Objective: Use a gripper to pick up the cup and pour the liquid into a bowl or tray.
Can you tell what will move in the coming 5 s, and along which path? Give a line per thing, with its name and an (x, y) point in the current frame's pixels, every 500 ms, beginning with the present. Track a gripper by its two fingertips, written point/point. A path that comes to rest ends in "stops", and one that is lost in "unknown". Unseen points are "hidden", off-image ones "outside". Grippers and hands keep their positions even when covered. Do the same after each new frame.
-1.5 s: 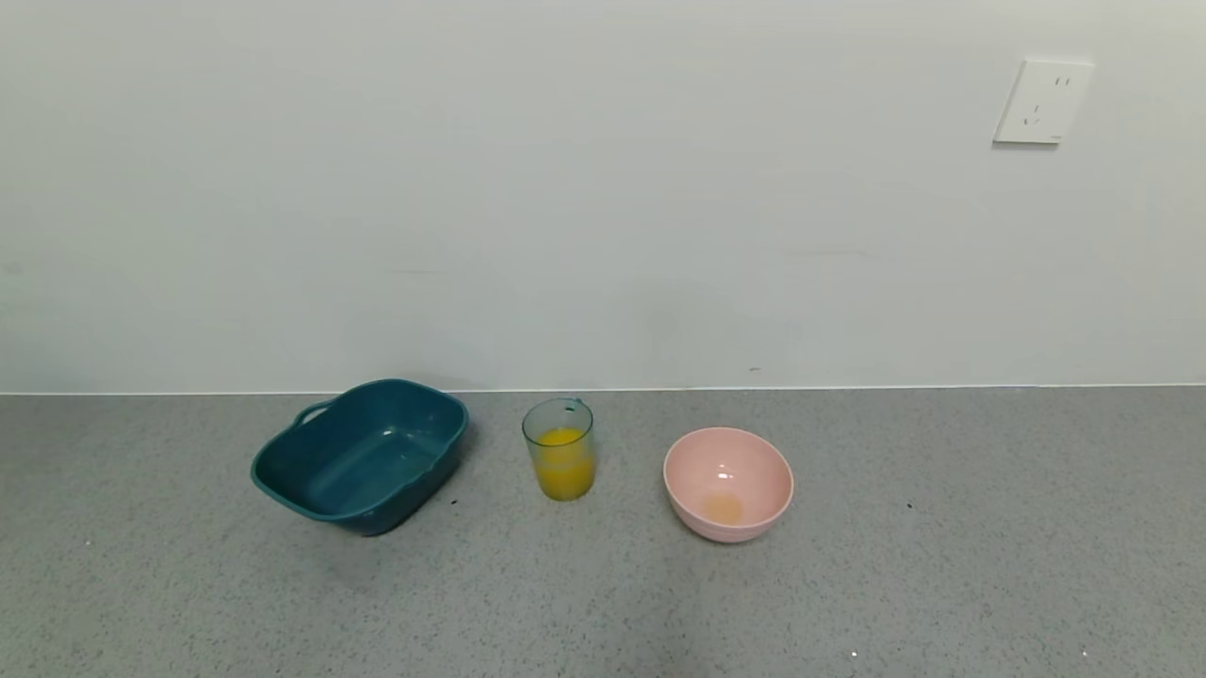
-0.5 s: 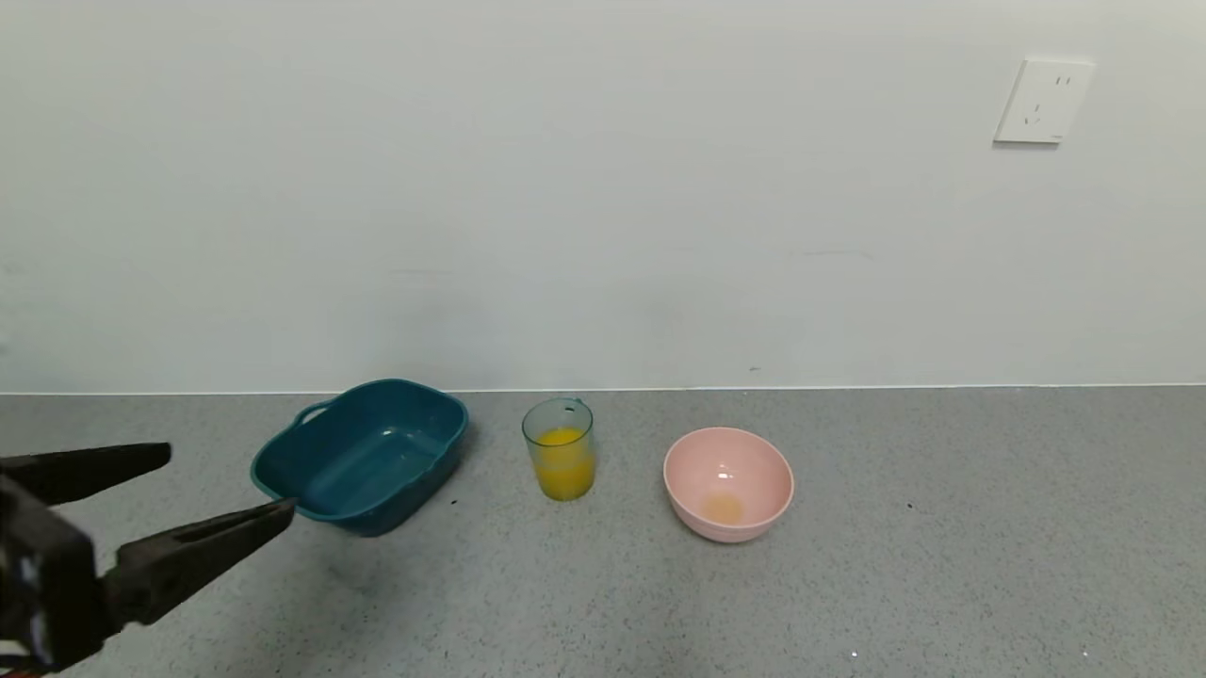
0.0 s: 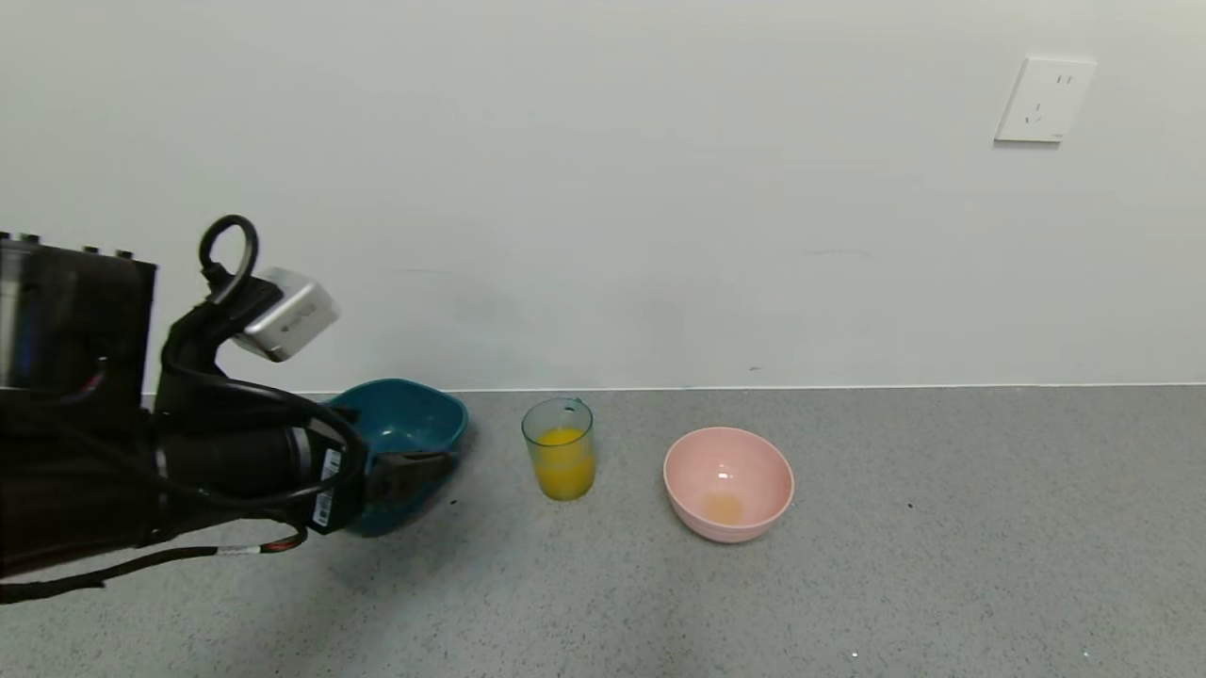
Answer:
robot's left gripper: (339, 409)/(438, 447) (429, 450)/(518, 480) (471, 482)/(555, 500) (495, 486)/(574, 497) (507, 490)/(583, 500) (519, 478)/(593, 486) (524, 473)/(597, 479) (525, 468)/(596, 473) (529, 465)/(600, 469) stops

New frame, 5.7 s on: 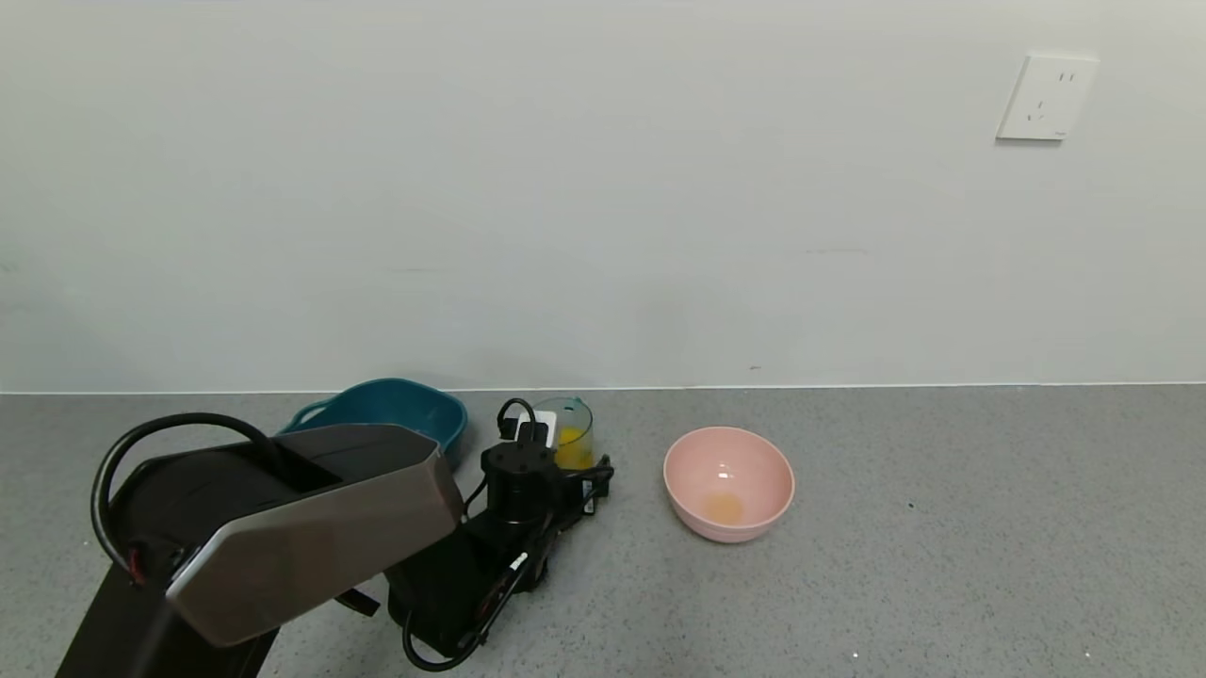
translucent teal cup: (560, 448) (561, 448) (562, 435) (562, 419) (562, 403) (576, 383) (594, 369) (614, 377) (629, 389) (644, 399) (660, 409)
robot's left gripper: (531, 455)/(600, 457) (539, 456)/(591, 458) (538, 454)/(590, 456) (534, 437)/(586, 442) (528, 410)/(582, 420) (539, 381)/(594, 396) (559, 367)/(613, 388) (576, 370)/(628, 397) (590, 379)/(640, 409) (601, 384)/(647, 419) (617, 392)/(659, 432)

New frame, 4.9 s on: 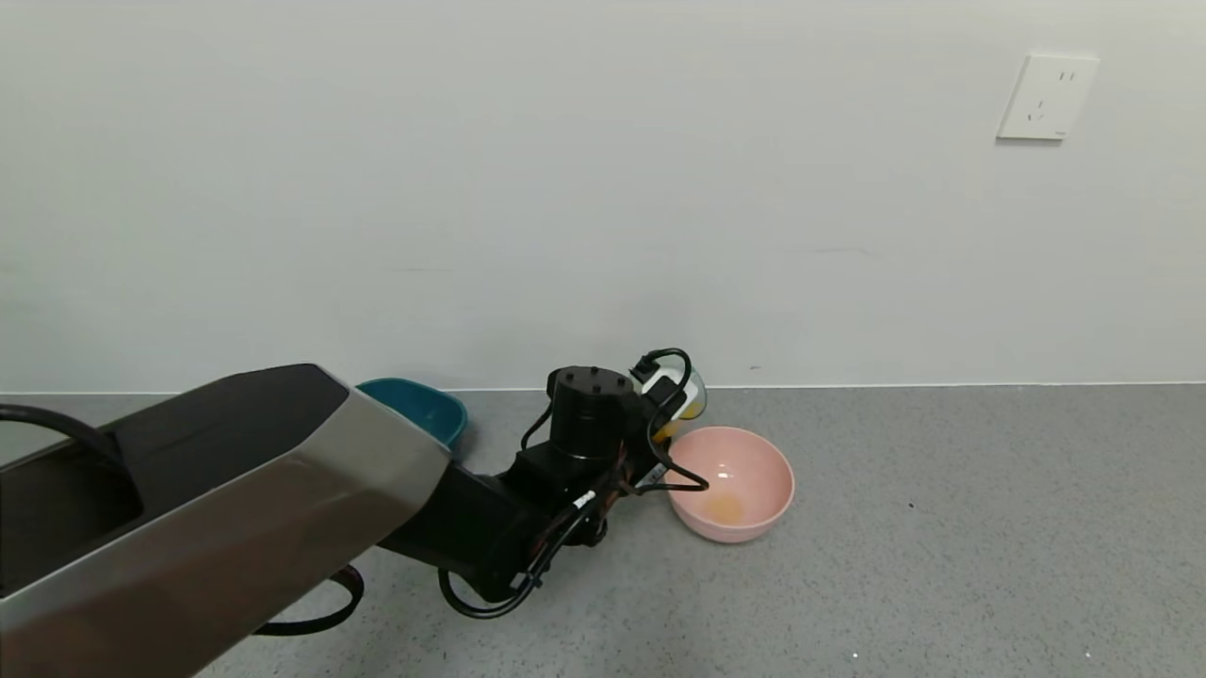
translucent teal cup: (656, 407) (665, 411) (668, 413) (671, 414) (674, 414) (676, 414) (678, 413) (679, 410) (682, 406) (687, 398) (691, 391)
robot's left gripper: (614, 390)/(657, 429) (622, 392)/(662, 434) (623, 392)/(660, 436) (626, 391)/(656, 440) (624, 391)/(649, 441) (622, 387)/(642, 438) (621, 378)/(639, 430) (623, 374)/(637, 428) (629, 372)/(640, 426) (639, 357)/(642, 413) (650, 348)/(647, 405)

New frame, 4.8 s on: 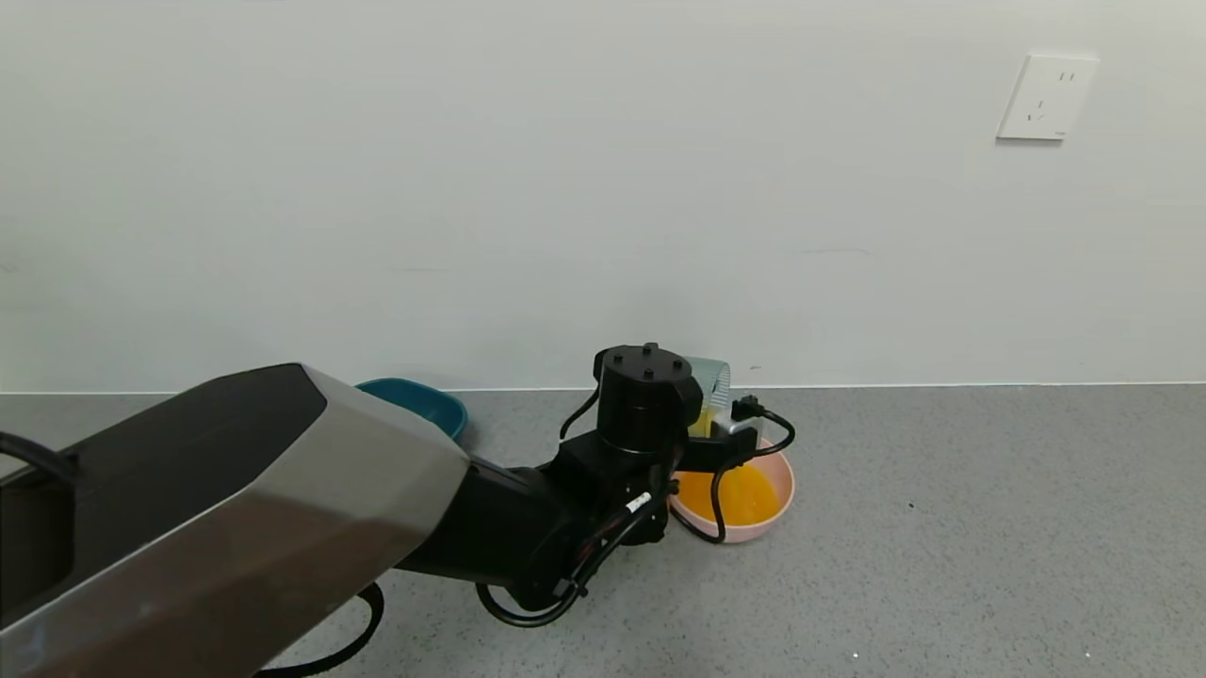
translucent teal cup: (690, 392) (694, 389) (697, 384) (699, 383) (698, 383) (676, 385) (654, 387) (631, 389) (607, 390) (588, 394) (586, 404)
robot's left gripper: (647, 350)/(646, 406) (653, 347)/(646, 403) (668, 337)/(653, 393) (676, 336)/(657, 391) (671, 325)/(655, 381) (652, 325)/(658, 382) (619, 342)/(642, 398) (570, 377)/(612, 425) (559, 388)/(616, 421) (546, 400)/(606, 420) (556, 416)/(614, 426)

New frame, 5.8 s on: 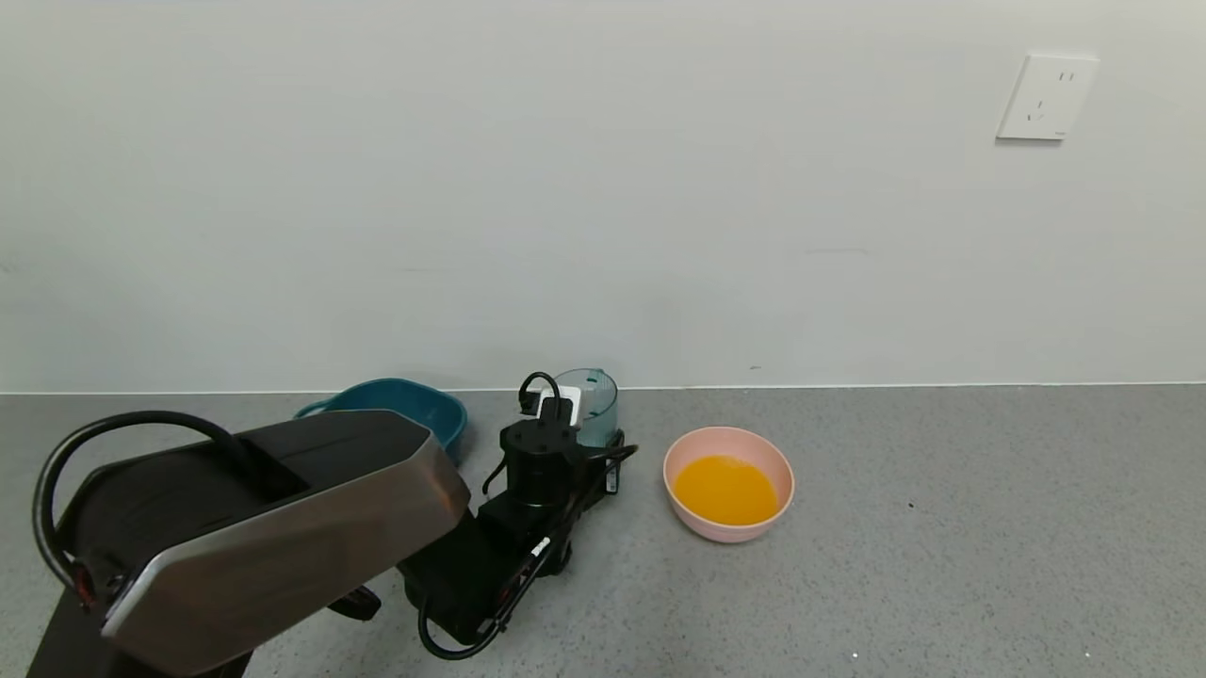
translucent teal cup: (582, 420) (577, 432) (578, 438) stops
robot's left gripper: (556, 428)/(608, 431) (554, 440)/(604, 441) (555, 446)/(605, 447) (554, 449)/(604, 449) (548, 452)/(610, 453) (535, 452)/(605, 457) (496, 426)/(583, 440) (356, 390)/(471, 424) (122, 393)/(269, 423) outside/(20, 518) outside

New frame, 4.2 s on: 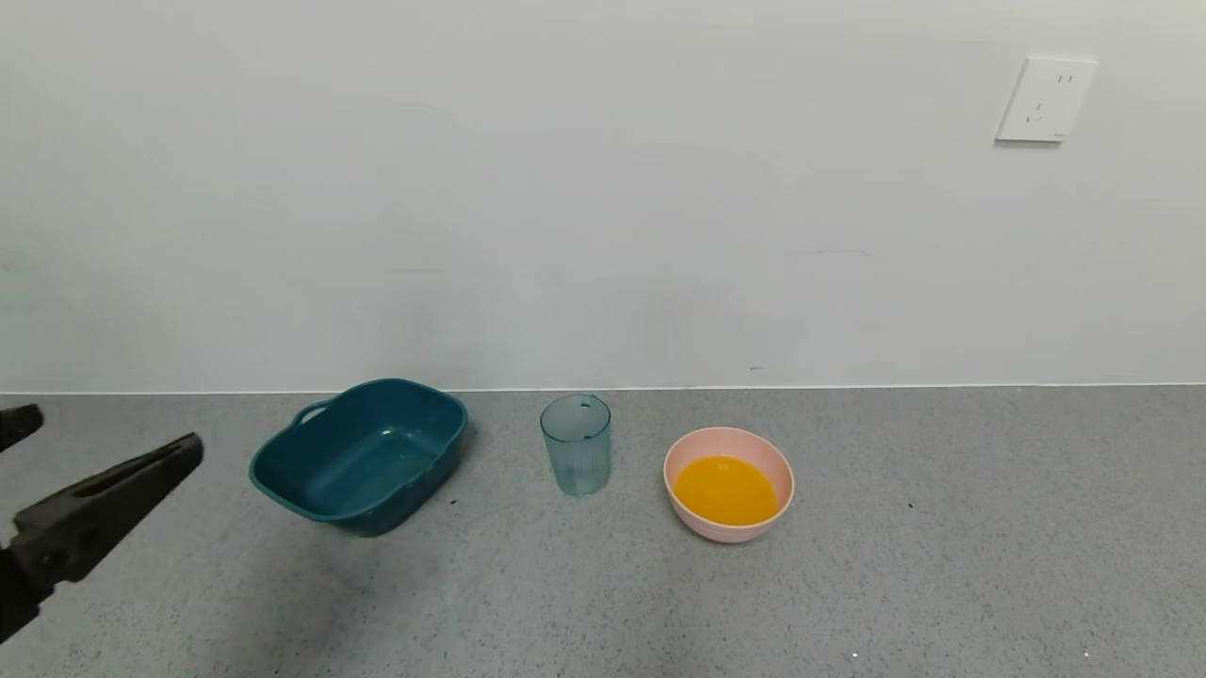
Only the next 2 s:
robot's left gripper: (16, 414)/(179, 434) outside outside outside outside

